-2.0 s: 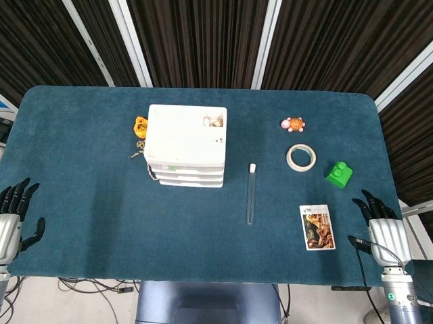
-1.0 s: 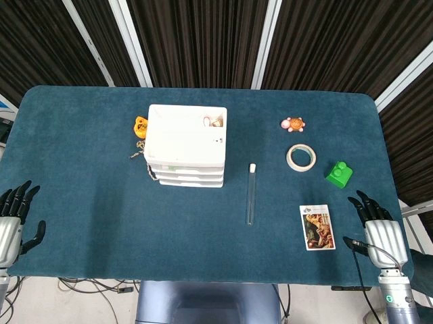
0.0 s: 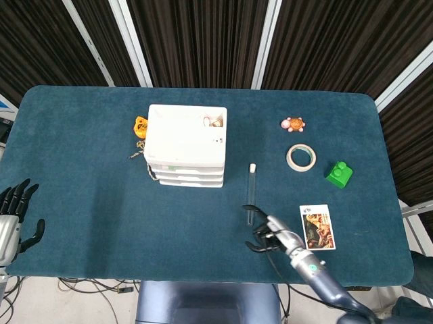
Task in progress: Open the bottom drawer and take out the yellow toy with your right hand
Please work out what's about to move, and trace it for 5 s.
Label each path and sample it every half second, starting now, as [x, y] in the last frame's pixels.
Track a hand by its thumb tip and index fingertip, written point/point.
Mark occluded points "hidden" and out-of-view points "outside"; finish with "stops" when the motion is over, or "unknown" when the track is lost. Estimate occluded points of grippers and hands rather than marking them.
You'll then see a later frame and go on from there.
right robot hand: [246, 243]/[244, 207] [215, 230]/[213, 199] [199, 221]/[200, 194] [194, 216]/[196, 189] [188, 212]/[191, 186] [185, 210]/[188, 184] [182, 208]/[184, 184] [180, 207]/[182, 183] [178, 208]/[181, 183] [176, 211]/[178, 186] [174, 217]/[175, 191]

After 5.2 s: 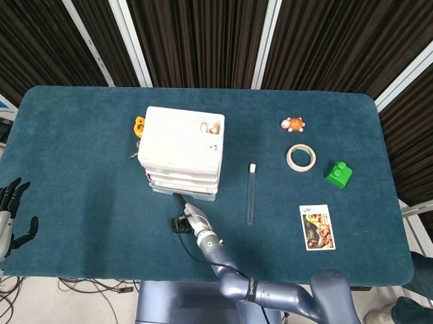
clear plastic drawer: [186, 173] [183, 180] [182, 183] [182, 184] [182, 184] [181, 186] [180, 193] [178, 198] stops
small yellow toy: hidden [189, 186] [189, 187] [189, 188] [189, 188] [188, 190] [186, 197] [185, 202] stops
small red cap: hidden [161, 182] [160, 183] [160, 183] [160, 183] [160, 185] [158, 192] [157, 199] stops
right robot hand: [173, 220]/[173, 193] [172, 227]/[170, 200] [176, 232]/[170, 208] [178, 229]/[171, 205] [183, 227]/[176, 202] [185, 227]/[178, 203] [185, 232]/[177, 211] [185, 237]/[176, 217] [188, 239]/[179, 212] [190, 221]/[181, 193] [185, 216]/[175, 192]

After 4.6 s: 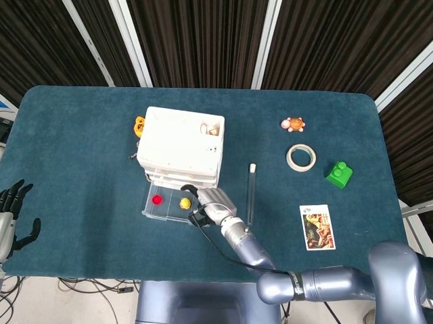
small yellow toy: [185, 203] [185, 203] hidden hidden hidden hidden hidden hidden hidden hidden [217, 200]
right robot hand: [190, 217]/[181, 189] [183, 215]/[174, 192] [183, 213]/[175, 193] [183, 212]/[176, 193] [183, 211]/[177, 193] [185, 209]/[180, 194] [185, 208]/[181, 195] [184, 207]/[180, 196] [182, 208]/[178, 196] [185, 207]/[180, 194] [212, 206]/[207, 193]

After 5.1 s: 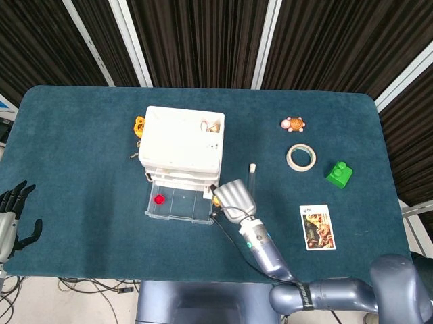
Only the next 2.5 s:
small yellow toy: [217, 200] [232, 203] [234, 205] stops
right robot hand: [219, 206]/[214, 193] [233, 208]/[229, 195] [234, 211]/[230, 195] [246, 212]/[240, 186] [300, 215]/[300, 179] [346, 236]/[355, 194]

